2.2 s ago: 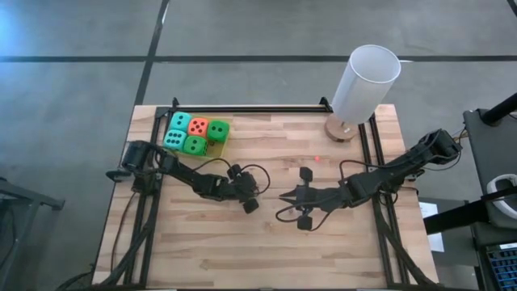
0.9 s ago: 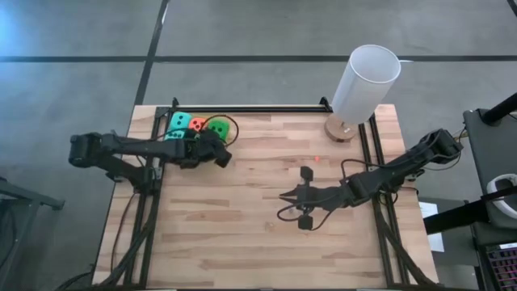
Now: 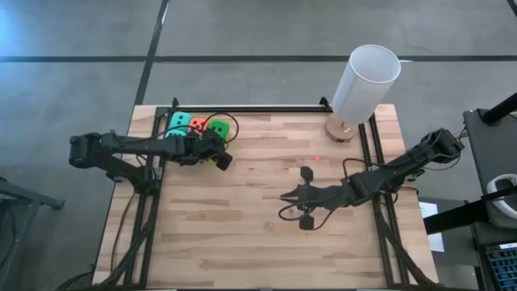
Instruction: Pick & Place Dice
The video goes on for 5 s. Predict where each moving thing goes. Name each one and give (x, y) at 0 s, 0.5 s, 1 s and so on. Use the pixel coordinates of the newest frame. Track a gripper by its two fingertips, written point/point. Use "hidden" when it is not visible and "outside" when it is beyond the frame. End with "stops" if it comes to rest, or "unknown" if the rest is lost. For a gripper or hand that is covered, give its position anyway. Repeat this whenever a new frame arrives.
robot's left gripper: (217, 146)/(220, 148) (215, 144)/(221, 148) (214, 142)/(221, 148) (221, 153)/(226, 162) (234, 187)/(236, 197) (236, 195)/(237, 205) stops
robot's right gripper: (281, 199)/(281, 197) (281, 201)/(281, 199) (281, 201)/(281, 199) (282, 200)/(282, 198) (282, 202)/(282, 200) (288, 212)/(287, 211) (292, 221)/(292, 219) (298, 231)/(297, 229) (304, 232)/(303, 231) (303, 216)/(303, 215) (298, 218)/(298, 217)

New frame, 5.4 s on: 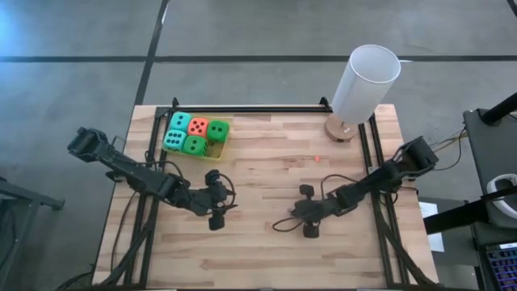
small clear die: (291, 211) (285, 199) (284, 193) (280, 193) (268, 195) (260, 196) stops
robot's left gripper: (236, 194)/(238, 205) (236, 195)/(238, 205) (236, 195)/(238, 205) (236, 194)/(238, 205) (236, 195)/(238, 205) (236, 195)/(238, 205) (236, 194)/(238, 205) (239, 191)/(241, 204) (248, 187)/(250, 198) (258, 187)/(259, 195) (259, 189)/(259, 197)
robot's right gripper: (292, 214)/(292, 212) (286, 200)/(286, 199) (284, 187)/(284, 185) (281, 193)/(281, 192) (268, 195)/(268, 193) (264, 194)/(264, 193) (272, 197)/(272, 195) (287, 214)/(287, 212) (294, 220)/(294, 219) stops

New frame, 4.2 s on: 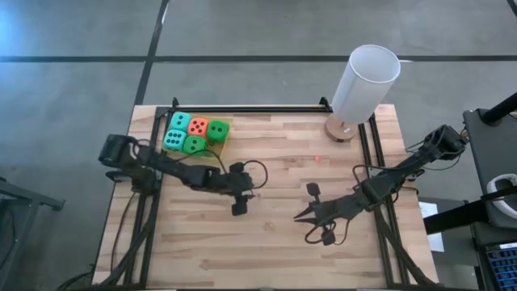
small clear die: (258, 196) (258, 196) (258, 196) (258, 196) (252, 188) (245, 181) (238, 174) (221, 156) hidden hidden hidden
robot's left gripper: (253, 187)/(254, 197) (258, 187)/(259, 195) (259, 190)/(260, 197) (259, 190)/(260, 198) (258, 192)/(259, 196) (258, 192)/(258, 194) (243, 167)/(244, 169) (217, 144)/(218, 145) (213, 143)/(216, 144) (206, 142)/(213, 145) (204, 142)/(213, 147)

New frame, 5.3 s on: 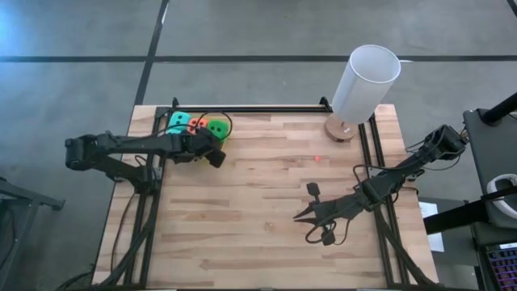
small clear die: (269, 226) (269, 226) (269, 226) (269, 226) (269, 226) (269, 226) (269, 226) (265, 224) (259, 224) stops
robot's left gripper: (206, 143)/(214, 148) (225, 152)/(230, 159) (237, 175)/(240, 183) (240, 180)/(243, 190) (240, 179)/(243, 191) (240, 180)/(243, 191) (241, 181)/(243, 190) (241, 181)/(243, 190) (241, 180)/(243, 191) (240, 184)/(242, 196) (245, 197)/(245, 208)
robot's right gripper: (294, 220)/(294, 219) (295, 221)/(294, 219) (286, 231)/(285, 230) (278, 232)/(277, 230) (269, 220)/(269, 219) (263, 216)/(262, 214) (272, 226)/(272, 225) (265, 225)/(265, 224) (259, 215)/(259, 214) (264, 215)/(263, 213) (279, 229)/(279, 227)

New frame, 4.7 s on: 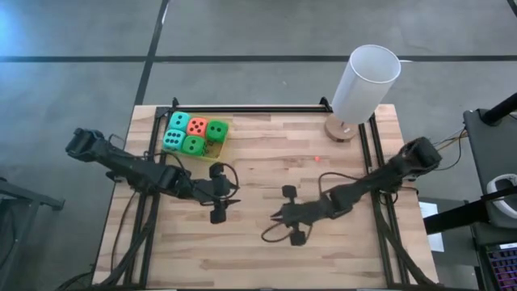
small clear die: (257, 225) (257, 225) (257, 225) (257, 225) (257, 225) (255, 225) (245, 207) (227, 173) (216, 151) hidden hidden
robot's left gripper: (240, 188)/(241, 200) (251, 204)/(251, 214) (259, 216)/(258, 225) (260, 218)/(259, 228) (260, 218)/(259, 228) (258, 222)/(258, 224) (253, 202)/(254, 204) (228, 155)/(230, 157) (214, 143)/(216, 144) (207, 144)/(211, 145) (203, 142)/(211, 145)
robot's right gripper: (271, 219)/(271, 217) (284, 232)/(283, 230) stops

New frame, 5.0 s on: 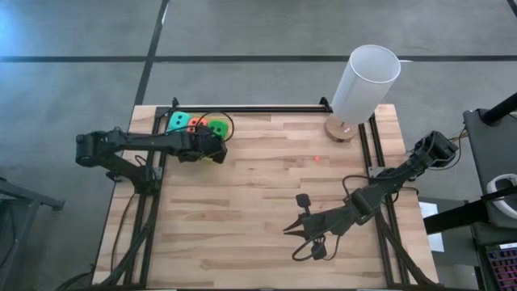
robot's left gripper: (203, 142)/(211, 145) (202, 145)/(210, 149) (208, 144)/(215, 148) (219, 157)/(226, 165) stops
robot's right gripper: (284, 233)/(284, 231) (284, 233)/(284, 231) (283, 210)/(283, 208) (296, 175)/(297, 173) (315, 156)/(316, 155) (324, 155)/(326, 155) (321, 155)/(322, 155) (313, 159)/(314, 158) (298, 167)/(299, 166) (276, 178)/(277, 177) (260, 188)/(261, 187)

